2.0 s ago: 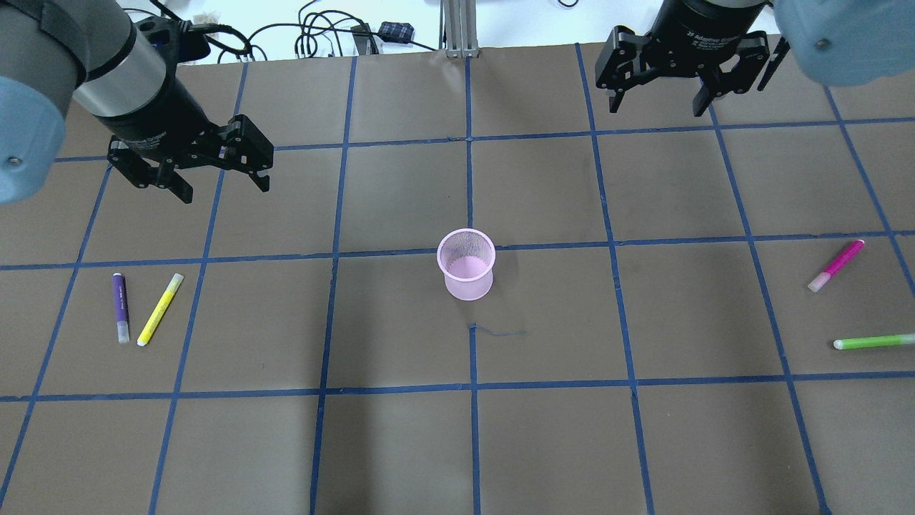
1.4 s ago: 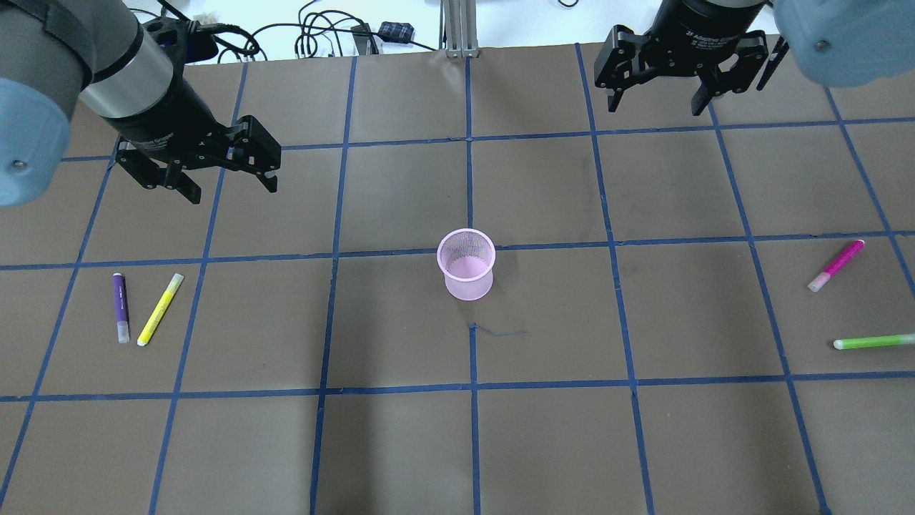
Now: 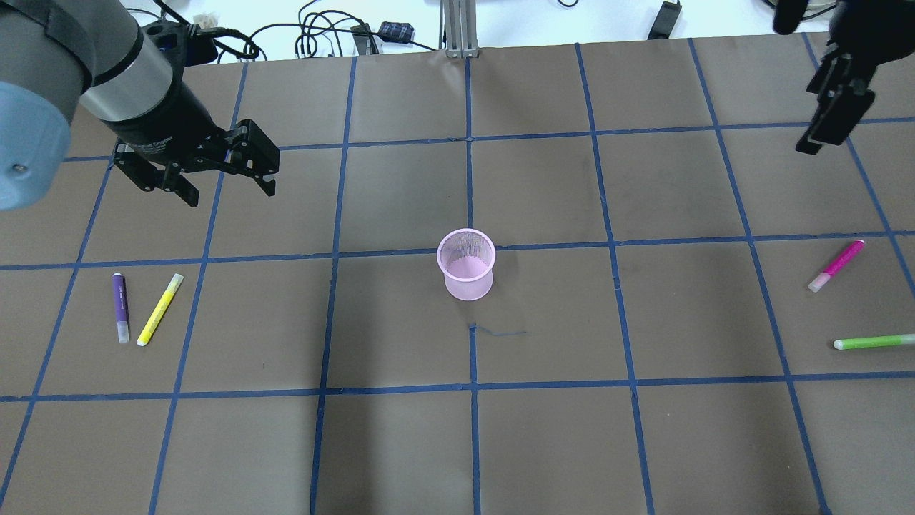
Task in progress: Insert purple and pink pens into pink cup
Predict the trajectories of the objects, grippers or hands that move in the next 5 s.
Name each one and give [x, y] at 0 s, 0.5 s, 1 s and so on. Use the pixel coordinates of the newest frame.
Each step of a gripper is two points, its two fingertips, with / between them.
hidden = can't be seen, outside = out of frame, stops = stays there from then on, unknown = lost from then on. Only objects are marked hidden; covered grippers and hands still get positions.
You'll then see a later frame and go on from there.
pink pen: [836, 266] [836, 266] [836, 266] [836, 266] [836, 266] [836, 266] [836, 266] [838, 263] [831, 240] [759, 192] [631, 175]
robot's left gripper: [200, 200]/[270, 190] [199, 198]/[270, 188] [196, 197]/[267, 188] [190, 214]/[261, 209] [187, 224]/[258, 222] [186, 226]/[257, 224] [185, 235]/[256, 233] [185, 239]/[256, 236] [187, 240]/[258, 237] [181, 236]/[252, 233] [146, 209]/[216, 208]
robot's right gripper: [805, 148]/[819, 92] outside outside outside outside/[879, 234] [887, 267]/[852, 231] [877, 268]/[846, 235] [862, 257]/[854, 248] [858, 233]/[851, 224] [788, 190]/[782, 181] [656, 170]/[652, 160]

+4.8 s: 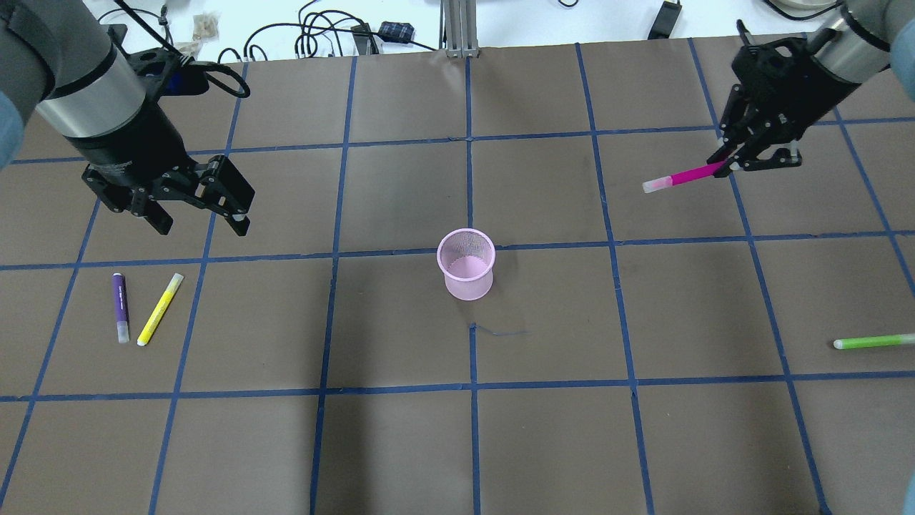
pink pen: [688, 176] [574, 180] [522, 209] hidden hidden [467, 263] stops
purple pen: [120, 308] [120, 308] [120, 308] [120, 308] [120, 308] [120, 308] [120, 308] [111, 302] [93, 276] [152, 172] [294, 161]
robot's left gripper: [171, 228]/[242, 229] [80, 205]/[149, 194] [1, 247]/[63, 226] [42, 273]/[95, 253] [73, 286]/[120, 267] [93, 293]/[132, 276] [106, 291]/[127, 283] [107, 285]/[119, 280] [83, 243]/[97, 239] [143, 148]/[157, 145] [279, 119]/[294, 115]
robot's right gripper: [721, 174]/[715, 164] [598, 180]/[596, 170] [545, 213]/[544, 202] [521, 238]/[521, 228] [502, 252]/[502, 240] [504, 243]/[507, 192] [579, 161]/[598, 100] [626, 144]/[682, 98] [598, 132]/[673, 118] [593, 145]/[668, 138] [595, 164]/[671, 158]

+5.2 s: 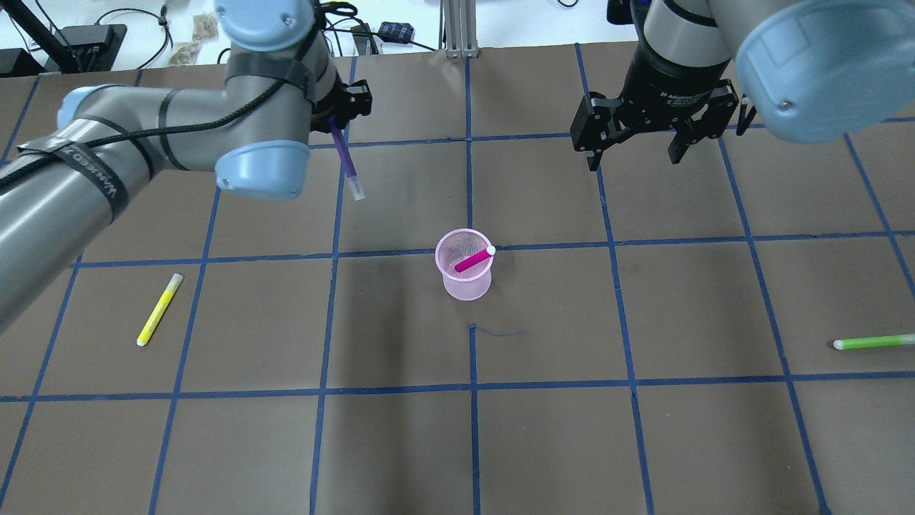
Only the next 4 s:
purple pen: [346, 157] [411, 176] [448, 207] [450, 234] [452, 253] stops
robot's left gripper: [328, 128]/[342, 124] [389, 151]/[403, 145] [424, 177]/[437, 171] [425, 205]/[438, 199] [427, 213]/[441, 206] [405, 210]/[455, 187] [313, 162]/[373, 149] [222, 170]/[289, 160] [208, 192]/[279, 182]

